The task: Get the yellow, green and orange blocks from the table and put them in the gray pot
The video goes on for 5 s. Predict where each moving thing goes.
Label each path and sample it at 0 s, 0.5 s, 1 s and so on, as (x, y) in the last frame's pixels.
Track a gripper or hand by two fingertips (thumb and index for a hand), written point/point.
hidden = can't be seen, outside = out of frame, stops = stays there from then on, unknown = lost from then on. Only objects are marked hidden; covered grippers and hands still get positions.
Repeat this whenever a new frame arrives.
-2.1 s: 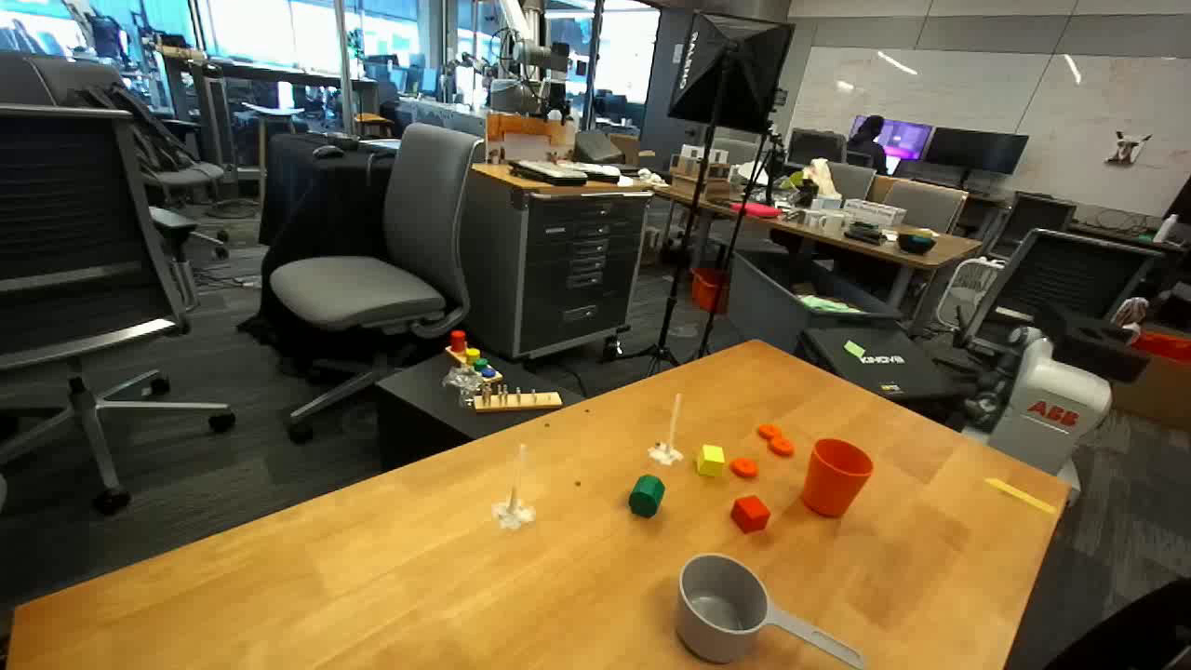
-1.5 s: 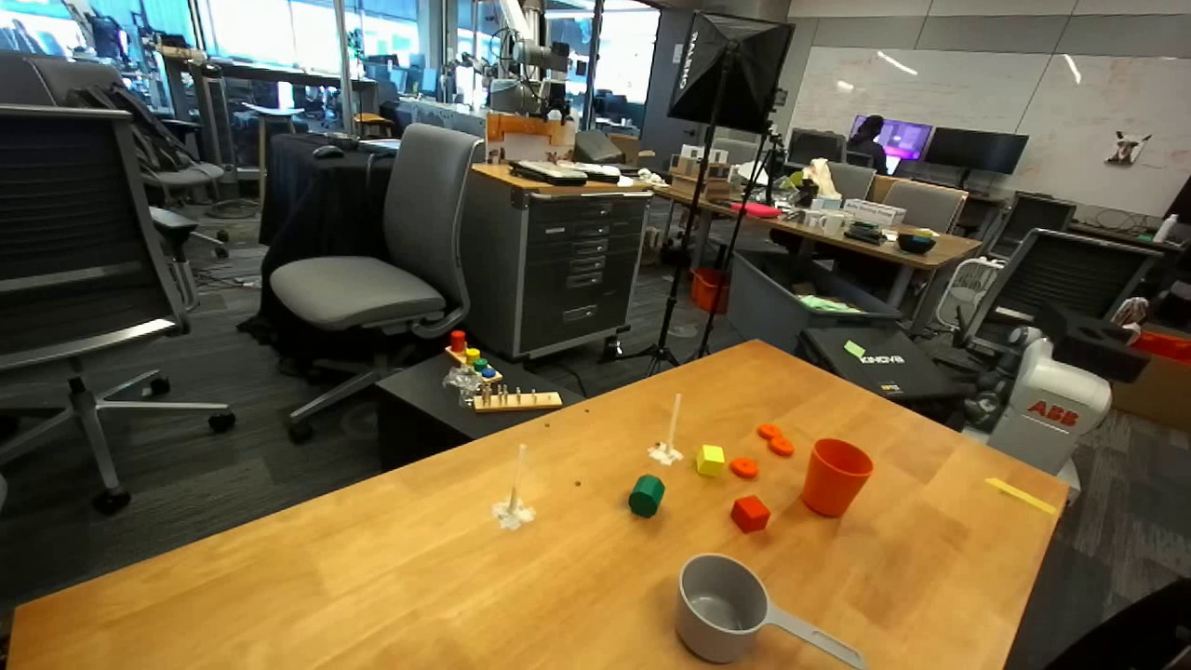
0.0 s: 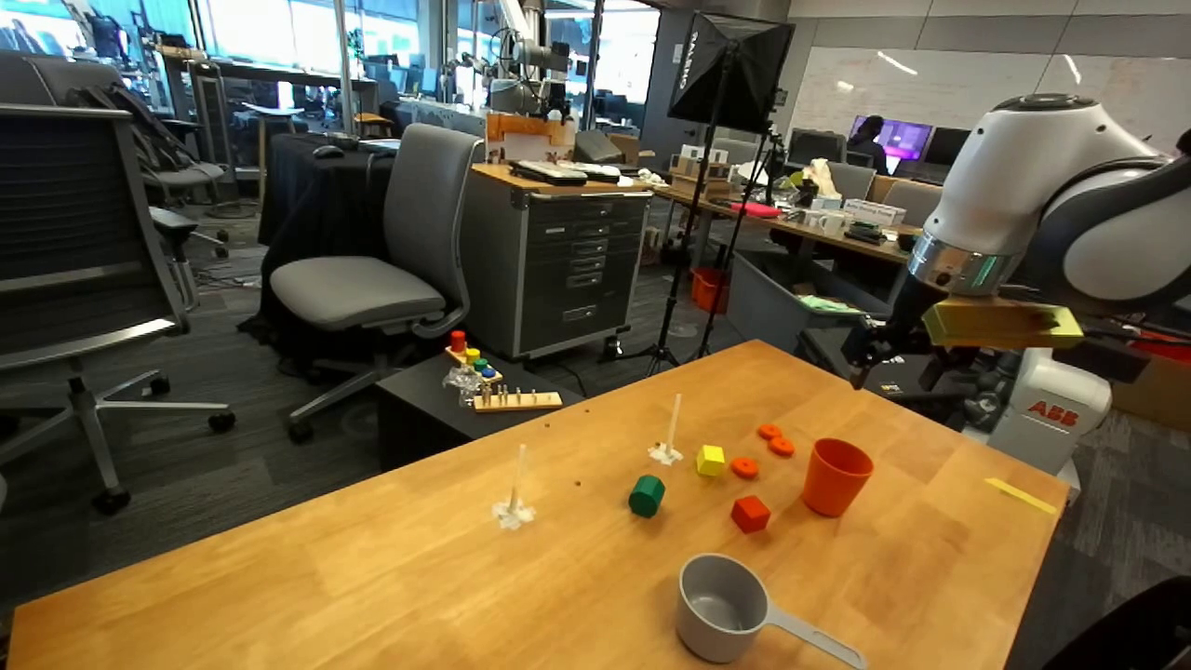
yellow block: (709, 460) (709, 460) (708, 459) (705, 459) (702, 458) (685, 451) (668, 447) (681, 479) (694, 511) (744, 552) (769, 563)
human hand: outside outside (1162, 429)/(1138, 444) (1160, 439)/(1135, 456) (1158, 449)/(1132, 468) outside outside outside outside outside outside
gripper: (920, 387)/(856, 386) (884, 386)/(821, 381) (776, 416)/(716, 409) (741, 447)/(684, 439) (719, 462)/(665, 452) (698, 461)/(676, 456) (666, 445)/(646, 439) (630, 433)/(606, 425) (691, 508)/(664, 504) (753, 552)/(724, 552) (808, 531)/(754, 535)

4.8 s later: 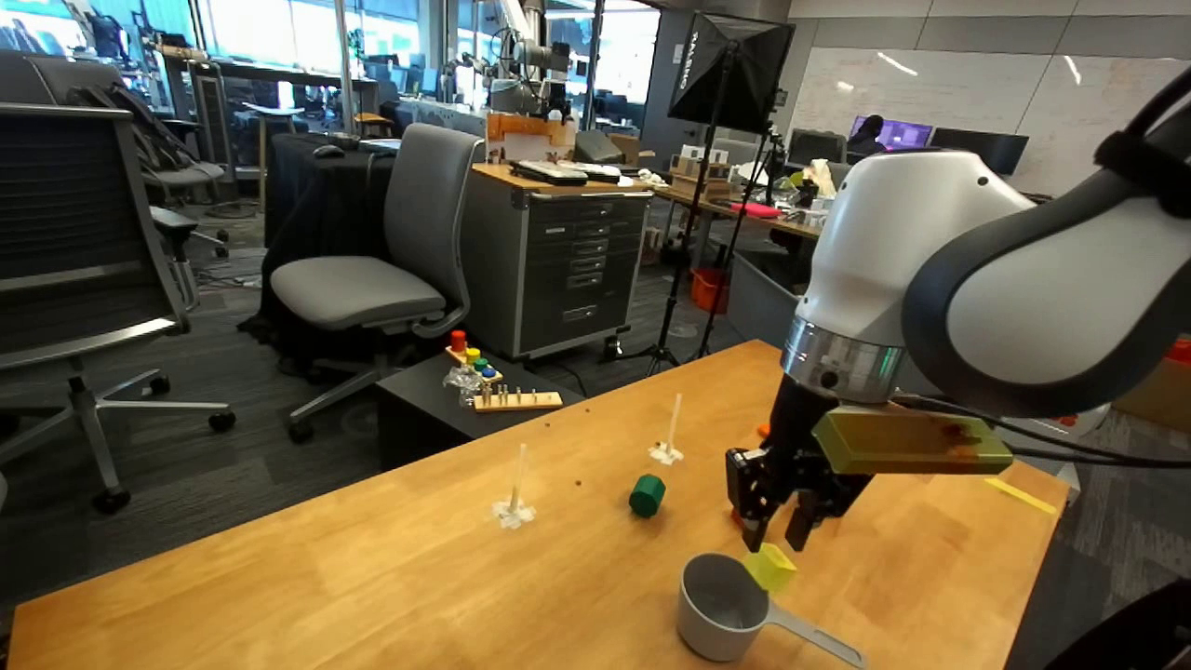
yellow block: (770, 568) (768, 556) (765, 545) (765, 545) (765, 545) (762, 544) (736, 504) (706, 479) (709, 521) (713, 580) (712, 609)
gripper: (789, 545)/(751, 547) (823, 516)/(749, 523) (823, 499)/(754, 506) (830, 525)/(757, 518) (801, 549)/(734, 528) (773, 552)/(747, 542) (742, 513)/(719, 503) (707, 476)/(684, 465) (710, 521)/(682, 510) (746, 570)/(708, 557) (793, 560)/(710, 534)

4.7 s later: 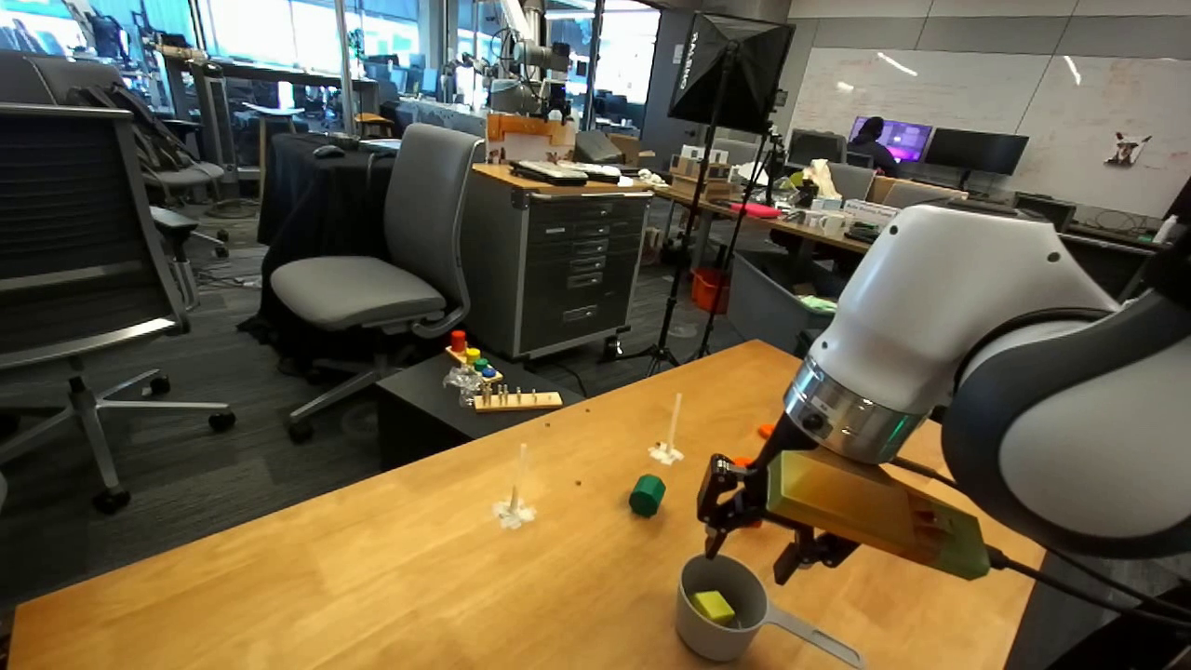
green block: (646, 495) (646, 495) (646, 495) (646, 495) (646, 495) (637, 492) (629, 476) (626, 443) (655, 456) (715, 509) (774, 561)
gripper: (773, 576)/(711, 554) (797, 525)/(718, 505) (768, 478)/(696, 463) (716, 466)/(651, 452) (672, 487)/(610, 464) (654, 504)/(601, 479) (642, 490)/(616, 476) (640, 447)/(614, 431) (644, 456)/(612, 440) (728, 532)/(689, 519) (807, 588)/(767, 578)

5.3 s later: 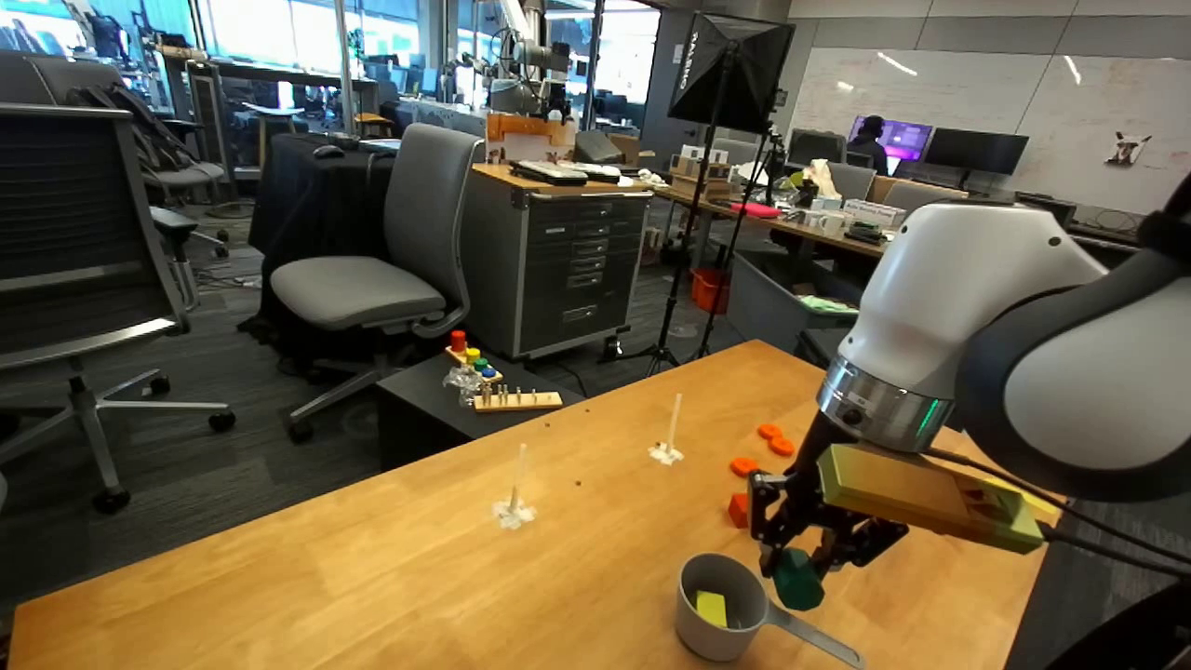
green block: (796, 579) (784, 571) (763, 573) (740, 579) (718, 584) stops
gripper: (806, 583)/(766, 573) (792, 574)/(754, 564) (772, 575)/(734, 566) (736, 564)/(685, 552) (742, 548)/(665, 532) (785, 490)/(714, 478) (834, 508)/(761, 505) (819, 494)/(751, 495) (785, 506)/(722, 506) (749, 517)/(711, 515) (728, 490)/(703, 488)

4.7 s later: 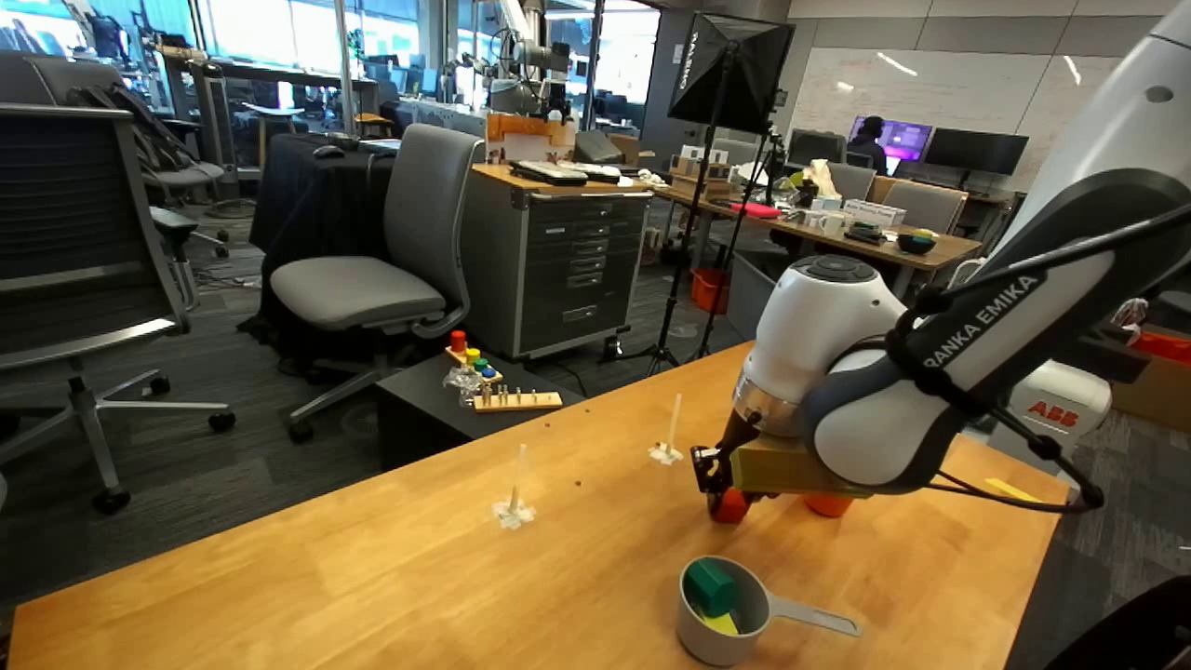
orange block: (728, 506) (725, 519) (723, 531) (734, 552) (768, 583) (781, 587) (768, 603) (752, 609) (737, 609) (721, 609) (718, 609)
gripper: (738, 511)/(713, 510) (712, 476)/(686, 474) (705, 514)/(676, 514) (738, 549)/(706, 551) (776, 591)/(742, 592) (788, 592)/(755, 593) (778, 605)/(746, 608) (749, 604)/(717, 608) (755, 594)/(679, 603) (742, 535)/(666, 537) (771, 410)/(695, 408)

